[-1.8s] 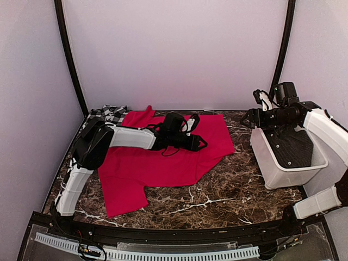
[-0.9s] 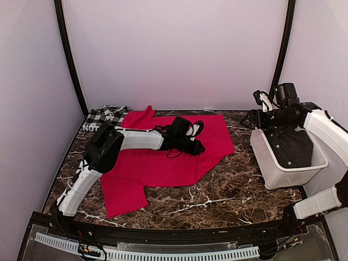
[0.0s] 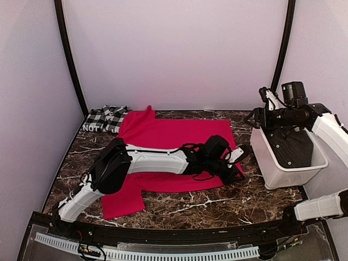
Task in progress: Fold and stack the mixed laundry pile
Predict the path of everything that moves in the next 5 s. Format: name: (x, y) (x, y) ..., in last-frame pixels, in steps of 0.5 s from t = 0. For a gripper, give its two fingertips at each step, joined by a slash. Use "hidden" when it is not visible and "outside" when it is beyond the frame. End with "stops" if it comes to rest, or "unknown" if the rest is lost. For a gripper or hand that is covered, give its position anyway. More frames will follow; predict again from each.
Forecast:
red T-shirt: (166, 159) (166, 159) (167, 159) (167, 160) (168, 163) stops
left gripper: (243, 179)/(245, 177) (191, 159)/(194, 156) (151, 165)/(154, 162) (119, 181)/(123, 177) (112, 195)/(117, 192) (112, 186)/(117, 183) (114, 183)/(119, 179) (109, 188)/(114, 184) (106, 193)/(113, 190) (105, 196)/(113, 192) (104, 196)/(112, 192)
right gripper: (244, 121)/(245, 119) (232, 131)/(233, 128) (218, 159)/(221, 156) (205, 187)/(211, 186) (210, 194)/(216, 193) (210, 195)/(216, 194) (210, 193)/(216, 193) (218, 196)/(225, 195) (232, 204)/(241, 202) (235, 208)/(245, 205) (233, 209)/(243, 206)

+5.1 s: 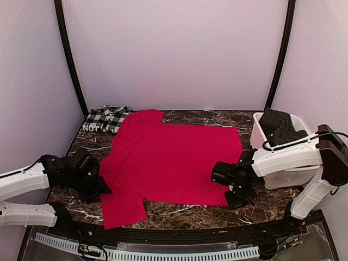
red T-shirt: (169, 165) (169, 165) (169, 165) (169, 165) (168, 164) (168, 160) (170, 153) (172, 149) (173, 146) stops
left gripper: (104, 196)/(111, 192) (102, 201)/(110, 196) (102, 210)/(108, 207) (104, 209)/(108, 207) (103, 199)/(107, 196) (107, 180)/(111, 177) (113, 157)/(118, 154) (119, 147)/(127, 142) (120, 138)/(131, 132) (107, 159)/(117, 153) (107, 166)/(117, 161)
right gripper: (232, 209)/(243, 206) (232, 206)/(241, 203) (234, 204)/(242, 201) (235, 202)/(242, 200) (236, 199)/(242, 197) (237, 189)/(242, 187) (235, 173)/(240, 172) (234, 164)/(239, 163) (234, 155)/(240, 154) (224, 167)/(231, 166) (222, 178)/(228, 177)

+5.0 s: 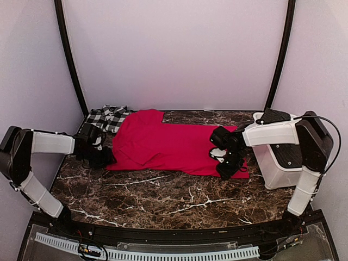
red T-shirt: (173, 146) (173, 147) (168, 153) (163, 162) stops
left gripper: (107, 167)/(117, 162) (107, 168)/(110, 166) (94, 171)/(97, 169) (87, 177)/(90, 174) (96, 169)/(106, 162) (108, 174)/(116, 168) (112, 176)/(118, 171) (110, 176)/(114, 173) (113, 174)/(117, 171) (111, 170)/(114, 167) (111, 171)/(114, 169)
right gripper: (222, 179)/(228, 178) (223, 178)/(228, 177) (218, 186)/(222, 186) (211, 202)/(216, 202) (203, 193)/(211, 191) (208, 179)/(216, 178) stops

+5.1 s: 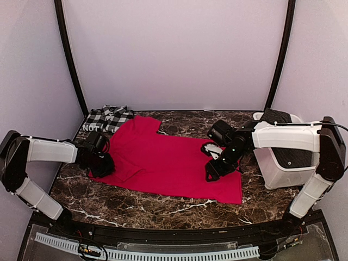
red T-shirt: (163, 163) (163, 163) (163, 163) (164, 163) (164, 163) (164, 163) (164, 163) (167, 161) (173, 159) (174, 158) (174, 162)
left gripper: (111, 172)/(115, 170) (113, 170)/(116, 168) (115, 162)/(119, 160) (126, 153)/(129, 150) (129, 145)/(135, 140) (117, 153)/(127, 144) (111, 159)/(121, 150) (106, 158)/(115, 150) (99, 162)/(108, 154) (108, 166)/(117, 159) (112, 167)/(121, 161)
right gripper: (207, 181)/(216, 179) (207, 182)/(216, 181) (207, 182)/(216, 181) (207, 182)/(216, 181) (198, 175)/(207, 174) (166, 160)/(177, 160) (139, 160)/(148, 160) (142, 167)/(150, 167) (161, 172)/(169, 171) (173, 179)/(182, 178) (181, 188)/(190, 186)

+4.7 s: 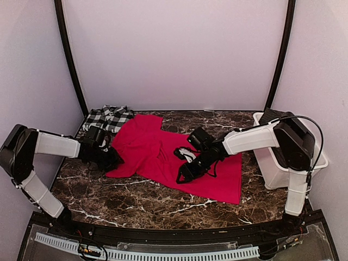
red T-shirt: (174, 158) (173, 166) (172, 173) (171, 174) (165, 182) stops
left gripper: (116, 168)/(125, 162) (109, 166)/(118, 160) (107, 166)/(116, 160) (108, 178)/(115, 172) (98, 188)/(104, 180) (117, 149)/(122, 143) (128, 123)/(132, 119) (121, 130)/(126, 127) (115, 136)/(120, 133) (119, 139)/(123, 136) (126, 138)/(129, 136)
right gripper: (177, 183)/(186, 182) (184, 192)/(194, 189) (194, 196)/(204, 194) (204, 187)/(214, 185) (209, 179)/(218, 178) (220, 165)/(228, 164) (228, 155)/(235, 155) (230, 156)/(235, 155) stops

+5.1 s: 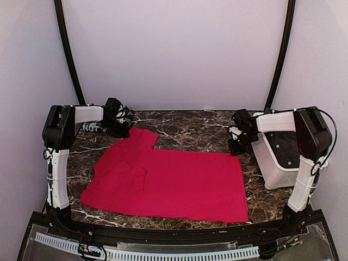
red T-shirt: (165, 182) (165, 181) (165, 180) (167, 184) (167, 186) (168, 185) (168, 187) (165, 191) (165, 191) (165, 191) (156, 182)
left gripper: (127, 138)/(129, 136) (121, 137)/(124, 135) (116, 135)/(119, 134) (110, 146)/(113, 143) (102, 154)/(105, 152) (98, 154)/(101, 152) (97, 160)/(100, 158) (93, 168)/(99, 166) (101, 163)/(110, 158) (109, 176)/(117, 171) (100, 172)/(107, 166)
right gripper: (232, 156)/(235, 155) (233, 152)/(237, 152) (234, 148)/(238, 148) (238, 153)/(241, 154) (242, 158)/(245, 159) (243, 153)/(247, 154) (243, 155)/(246, 155) (238, 171)/(244, 170) (223, 165)/(233, 164) (209, 176)/(218, 175) (197, 167)/(206, 165)

